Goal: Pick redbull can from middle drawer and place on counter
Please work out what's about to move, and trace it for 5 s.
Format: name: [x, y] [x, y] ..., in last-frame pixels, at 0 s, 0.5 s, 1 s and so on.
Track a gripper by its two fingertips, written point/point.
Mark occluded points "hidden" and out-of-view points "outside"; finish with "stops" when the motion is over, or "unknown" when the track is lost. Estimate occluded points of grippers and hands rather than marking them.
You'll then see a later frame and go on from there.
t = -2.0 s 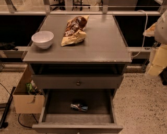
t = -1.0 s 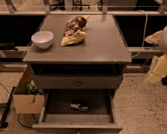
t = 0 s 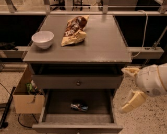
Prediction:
robot gripper with yellow fingers: [119, 111]/[122, 70] [113, 115]/[117, 75] [108, 121]/[114, 83] [103, 126]/[110, 91] [99, 126]/[109, 96] [95, 121]/[107, 93] [94, 119]/[106, 92] [88, 121]/[99, 96] [82, 124]/[93, 102] [79, 121]/[90, 100] [78, 119]/[89, 100]

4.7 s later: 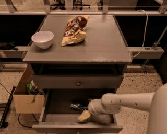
blue and silver Red Bull can: [79, 107] [79, 107] [78, 108] [78, 108] [78, 108] [78, 108] [79, 107] [80, 106] [86, 105] [94, 96] [94, 75]
robot gripper with yellow fingers: [78, 120]/[88, 100] [79, 119]/[89, 100] [79, 115]/[86, 102] [80, 112]/[84, 105] [80, 112]/[84, 105] [80, 112]/[84, 105] [81, 111]/[84, 104] [83, 111]/[86, 103] [90, 111]/[93, 101] [98, 102]/[101, 91] [99, 81]/[103, 70]

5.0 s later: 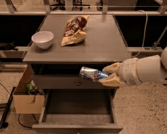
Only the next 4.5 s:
blue and silver Red Bull can: [94, 75] [92, 71] [93, 60] [96, 45] [98, 41] [100, 42] [99, 45] [98, 46] stops
robot gripper with yellow fingers: [99, 81]/[103, 70] [97, 76]/[101, 65] [98, 64]/[101, 54] [100, 48]/[103, 39] [102, 43]/[105, 35] [103, 44]/[107, 36] [102, 46]/[106, 39] [102, 48]/[105, 41] [101, 49]/[105, 41] [101, 50]/[105, 40]

